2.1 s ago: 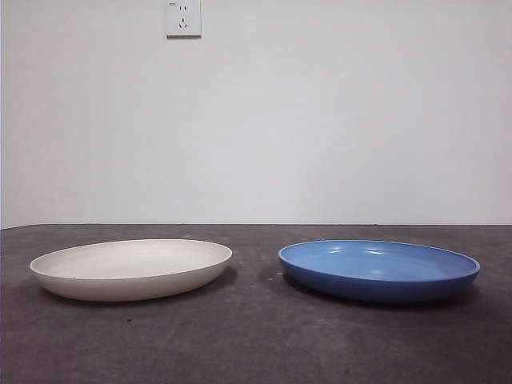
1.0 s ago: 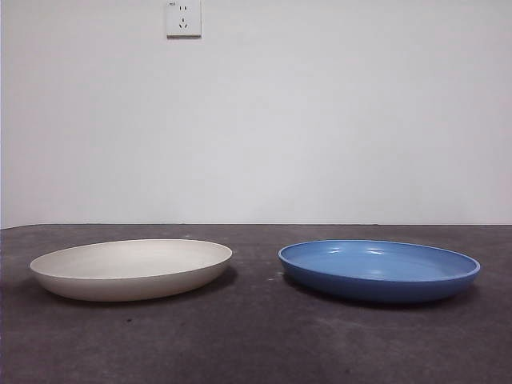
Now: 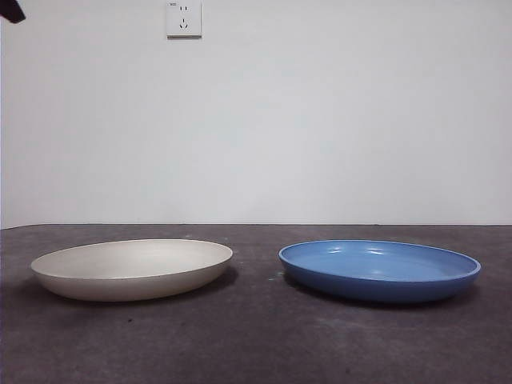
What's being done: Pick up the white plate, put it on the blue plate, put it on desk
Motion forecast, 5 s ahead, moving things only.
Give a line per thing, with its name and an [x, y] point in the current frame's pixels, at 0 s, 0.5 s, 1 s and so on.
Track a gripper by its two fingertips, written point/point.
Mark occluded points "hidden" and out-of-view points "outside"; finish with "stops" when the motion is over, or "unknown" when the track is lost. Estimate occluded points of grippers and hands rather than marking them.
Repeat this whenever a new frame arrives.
white plate: [131, 269] [131, 269] [131, 269] [131, 269] [131, 269] [131, 269] [132, 269] [137, 269] [145, 253] [166, 187] [246, 170]
left gripper: [0, 58]/[22, 20] [0, 72]/[52, 37] [13, 134]/[76, 103] [28, 190]/[90, 167] [32, 237]/[92, 217] [36, 263]/[91, 246] [42, 260]/[83, 253] [55, 258]/[74, 261] [64, 243]/[72, 247] [83, 180]/[91, 184] [160, 168]/[168, 171]

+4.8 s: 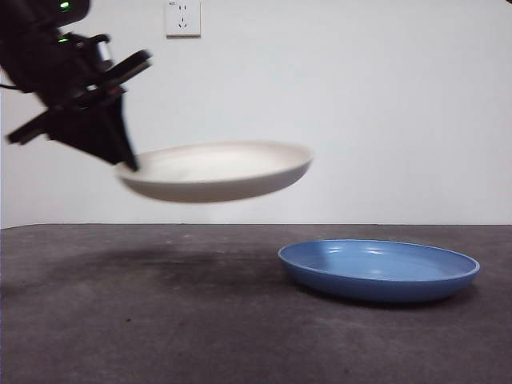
white plate: [214, 170] [301, 171] [344, 216] [374, 247] [379, 253] stops
left gripper: [128, 167]/[136, 170] [213, 171]/[221, 172] [251, 209]/[259, 210] [278, 232]/[290, 233] [278, 229]/[309, 222] [249, 148]/[294, 127] [172, 29]/[212, 0] [106, 29]/[137, 0] [104, 13]/[134, 0] stops
right gripper: outside outside outside outside outside outside outside outside outside [469, 100]/[510, 122] [438, 195]/[505, 214]

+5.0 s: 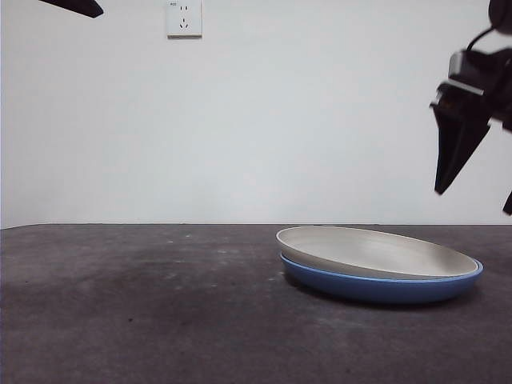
white plate: [378, 256] [378, 256] [378, 256] [378, 257] [375, 251] [362, 214] [328, 186] [269, 196] [253, 242] [250, 256] [250, 259]
blue plate: [382, 272] [382, 272] [382, 272] [382, 272] [379, 267] [366, 228] [332, 200] [273, 211] [257, 257] [253, 270] [254, 272]
right gripper: [438, 193]/[506, 212] [428, 242]/[486, 258] [443, 257]/[480, 261] [453, 267]/[475, 263] [452, 260]/[470, 256] [438, 214]/[455, 211] [406, 183]/[422, 181] [350, 196]/[364, 196] [335, 243]/[349, 243] [327, 253]/[345, 256] [319, 243]/[349, 257]

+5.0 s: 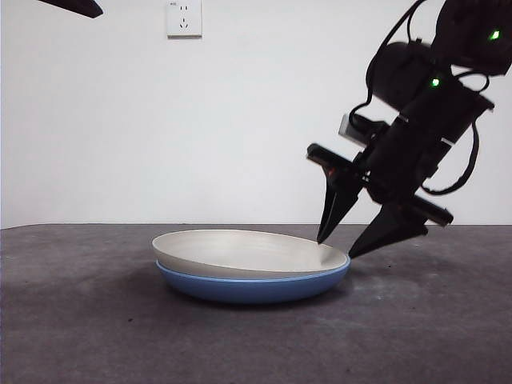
right gripper: [319, 242]/[350, 257] [339, 156]/[371, 171] [388, 40]/[420, 67] [455, 0]/[485, 17] [466, 0]/[495, 6] outside outside outside outside outside outside

